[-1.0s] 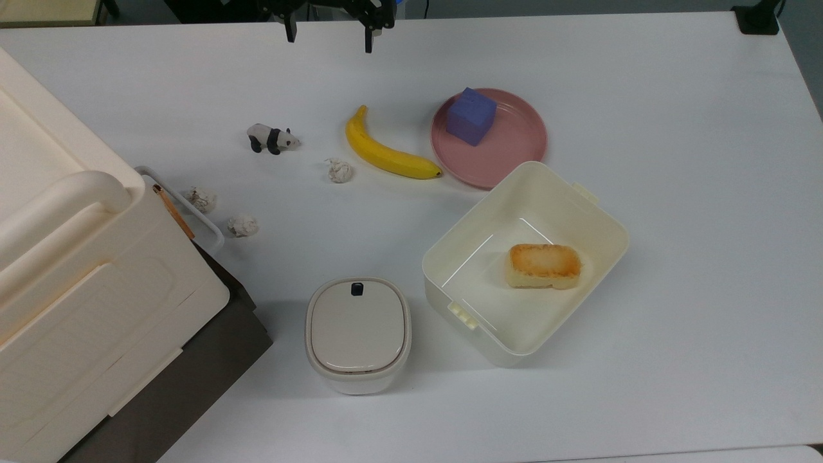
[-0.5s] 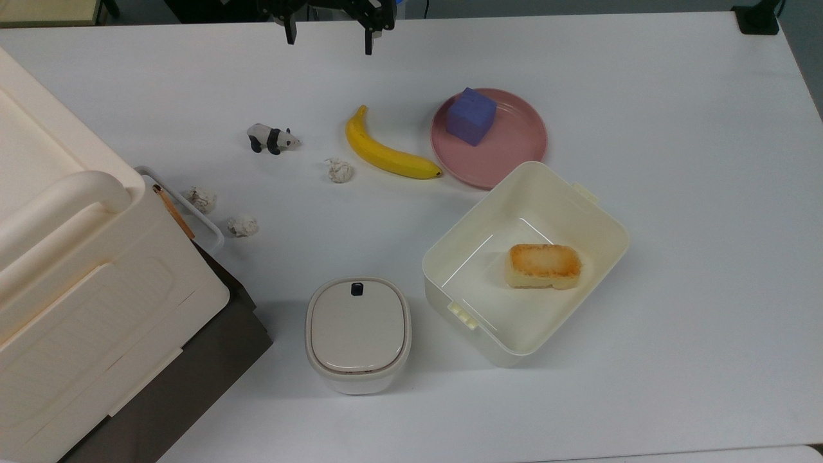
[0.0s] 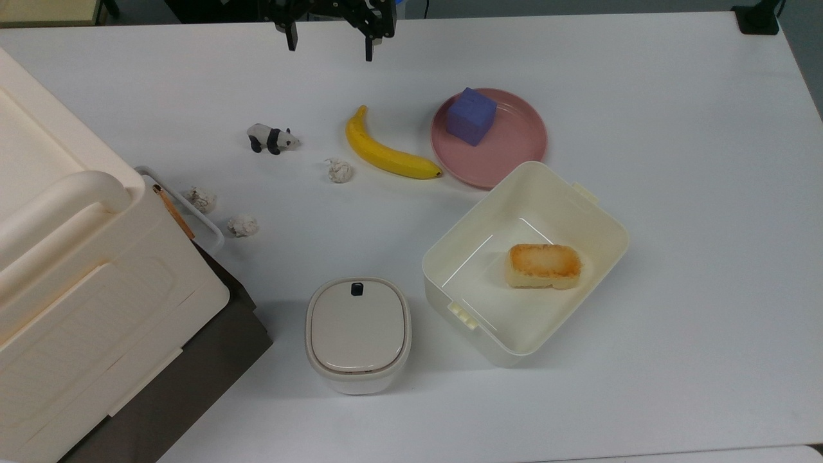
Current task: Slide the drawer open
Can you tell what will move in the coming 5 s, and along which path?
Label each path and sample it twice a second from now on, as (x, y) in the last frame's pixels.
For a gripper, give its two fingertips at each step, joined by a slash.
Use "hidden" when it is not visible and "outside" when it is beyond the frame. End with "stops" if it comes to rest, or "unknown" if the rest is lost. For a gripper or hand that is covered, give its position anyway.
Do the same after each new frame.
gripper: (297, 46)/(366, 55) (297, 46)/(366, 56) (297, 48)/(366, 57) (313, 65)/(380, 73) (319, 71)/(386, 78) (284, 56)/(355, 67) (263, 79)/(331, 77) (210, 105)/(271, 86) (186, 129)/(242, 102) (180, 149)/(230, 116) (157, 169)/(211, 140)

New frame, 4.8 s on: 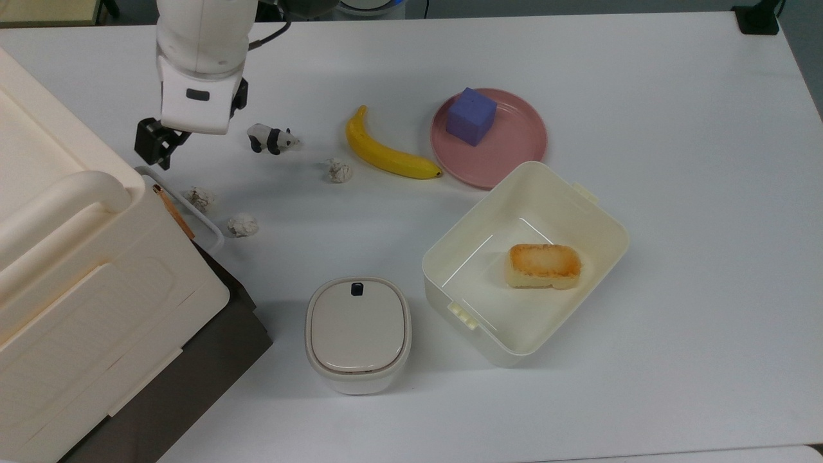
brown wooden drawer with white handle: (125, 258) (125, 258) (125, 258) (130, 254) (144, 243) (157, 232) (174, 218) (190, 206) stops
gripper: (165, 162)/(218, 131) (156, 180)/(210, 151) (170, 193)/(221, 163) (178, 190)/(229, 159) (194, 183)/(244, 150) (207, 174)/(255, 140) (226, 160)/(272, 125) (246, 147)/(291, 110) (253, 98)/(312, 70) (248, 20)/(321, 18) (278, 2)/(347, 16)

